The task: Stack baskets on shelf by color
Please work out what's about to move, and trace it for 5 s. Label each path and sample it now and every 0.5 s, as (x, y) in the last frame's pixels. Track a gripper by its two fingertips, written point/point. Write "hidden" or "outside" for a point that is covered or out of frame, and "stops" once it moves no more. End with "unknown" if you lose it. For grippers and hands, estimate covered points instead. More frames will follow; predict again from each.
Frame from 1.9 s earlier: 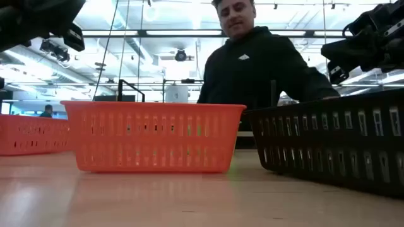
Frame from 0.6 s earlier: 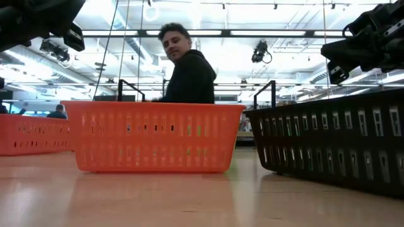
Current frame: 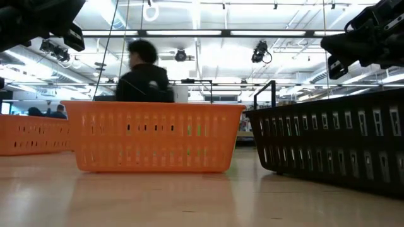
robot's left gripper: (85, 1)/outside (85, 1)/outside (85, 1)/outside (103, 28)/(98, 21) (110, 54)/(106, 42) (128, 39)/(131, 30) (139, 49)/(145, 42) (136, 56)/(140, 47) (136, 55)/(140, 47) (137, 54)/(140, 46) (143, 28)/(143, 22)
robot's right gripper: (321, 42)/(319, 45) (322, 33)/(319, 35) (321, 27)/(318, 29) (301, 12)/(296, 22) (312, 61)/(301, 68) (360, 80)/(341, 87) (357, 121)/(340, 116) (354, 139)/(344, 135) (351, 146)/(350, 145) (321, 115)/(321, 115) (266, 52)/(266, 52)

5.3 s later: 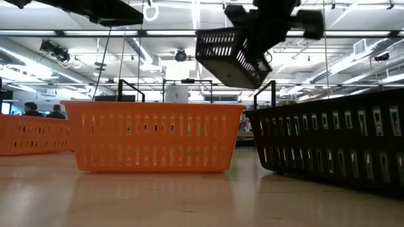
black plastic basket: (232, 58) (227, 86) (223, 114) (218, 117) hidden hidden hidden hidden hidden hidden hidden
robot's left gripper: (143, 22)/(144, 17) (143, 22)/(144, 17) (143, 25)/(143, 19) (142, 27)/(142, 22) (141, 30)/(141, 25) (141, 32)/(142, 25) (138, 40)/(139, 33) (139, 37)/(140, 29) (136, 35)/(135, 26) stops
robot's right gripper: (247, 63)/(247, 62) (227, 80)/(227, 80) (227, 122)/(227, 122) (223, 118)/(220, 116) (216, 85)/(212, 81) (213, 39)/(213, 42) (216, 102)/(219, 101) (184, 83)/(189, 85) (187, 110)/(192, 111) (189, 106)/(194, 106) (189, 111)/(194, 111)

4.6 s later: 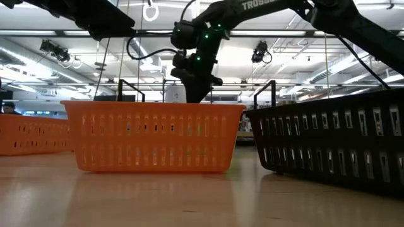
black plastic basket: hidden hidden hidden hidden hidden hidden hidden hidden (229, 111) (236, 113) (240, 115)
robot's right gripper: (189, 106)/(194, 106) (190, 114)/(195, 114) (194, 117)/(198, 117) (204, 105)/(207, 102) (185, 99)/(193, 100) (189, 115)/(196, 114) (196, 117)/(196, 116) (219, 119)/(219, 119) (231, 101)/(231, 101) (241, 113)/(241, 113) (242, 114)/(242, 114)

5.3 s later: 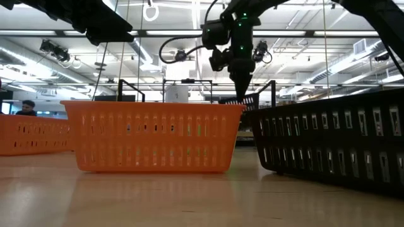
black plastic basket: (240, 109) (242, 112) (243, 112) (246, 117) (246, 120) stops
robot's right gripper: (240, 101)/(240, 101) (246, 119)/(246, 119) (245, 103)/(245, 103) (246, 112)/(246, 112) (245, 112)/(244, 112) (242, 93)/(241, 93) (273, 53)/(265, 57) (303, 104)/(283, 107) (302, 101)/(280, 106) (293, 102)/(276, 105) (306, 141)/(291, 141)

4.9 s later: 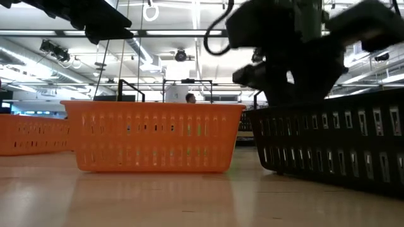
black plastic basket: (338, 141) (336, 141) (286, 139) (286, 139) (286, 139) (286, 139) (286, 139) (279, 114) (268, 73) (243, 85) (243, 96)
robot's right gripper: (304, 132)/(286, 134) (297, 141)/(297, 141) (274, 139)/(273, 139) (261, 88)/(260, 90) (288, 71)/(278, 78) (304, 111)/(290, 114) (309, 152)/(295, 150) (306, 150)/(305, 150) (276, 75)/(276, 75) (233, 87)/(233, 87) (240, 102)/(240, 102)

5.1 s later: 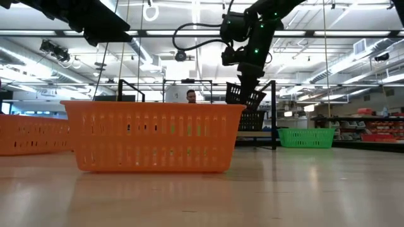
black plastic basket: (244, 98) (245, 105) (246, 112) (247, 117) stops
robot's right gripper: (241, 103)/(241, 103) (245, 104)/(245, 104) (243, 104)/(243, 103) (243, 122)/(243, 121) (242, 119)/(241, 118) (237, 111)/(237, 111) (230, 109)/(230, 109) (218, 102)/(218, 102) (221, 84)/(217, 86) (223, 109)/(217, 108) (216, 123)/(210, 121)

